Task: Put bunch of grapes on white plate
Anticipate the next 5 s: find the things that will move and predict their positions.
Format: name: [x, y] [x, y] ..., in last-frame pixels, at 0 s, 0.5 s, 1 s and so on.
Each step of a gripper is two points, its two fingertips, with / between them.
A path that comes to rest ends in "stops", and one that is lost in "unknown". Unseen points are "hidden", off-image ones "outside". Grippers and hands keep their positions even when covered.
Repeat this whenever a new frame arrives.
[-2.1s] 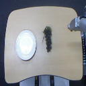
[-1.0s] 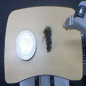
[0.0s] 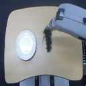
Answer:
bunch of dark grapes: [48, 38] [48, 38] [48, 38] [48, 38] [48, 38] [48, 38] [49, 38] [49, 37] [49, 36] [49, 34] [45, 29]
robot gripper: [51, 30]/[62, 31] [46, 32]/[58, 32] [43, 33]/[54, 33] [43, 36]/[54, 36] [43, 37]/[54, 37] [44, 36]/[53, 36] [45, 35]/[52, 36] [46, 34]/[51, 35] [47, 33]/[51, 33] [48, 30]/[50, 30] [44, 24]/[46, 25]

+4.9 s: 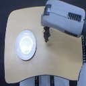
bunch of dark grapes: [46, 29] [41, 27] [32, 36] [25, 45] [24, 45] [25, 44] [26, 42] [27, 42] [28, 42] stops
robot gripper: [45, 25]/[47, 25] [39, 22]/[41, 23] [31, 31]/[33, 32] [24, 40]/[26, 40] [23, 41]/[25, 41] [24, 39]/[26, 39] [23, 39]/[26, 39] [22, 39]/[28, 38] [21, 37]/[30, 37] [25, 30]/[35, 31] [29, 24]/[41, 25]

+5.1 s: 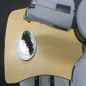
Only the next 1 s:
robot gripper: [29, 22]/[42, 23] [42, 20]/[55, 21] [54, 21]/[66, 22]

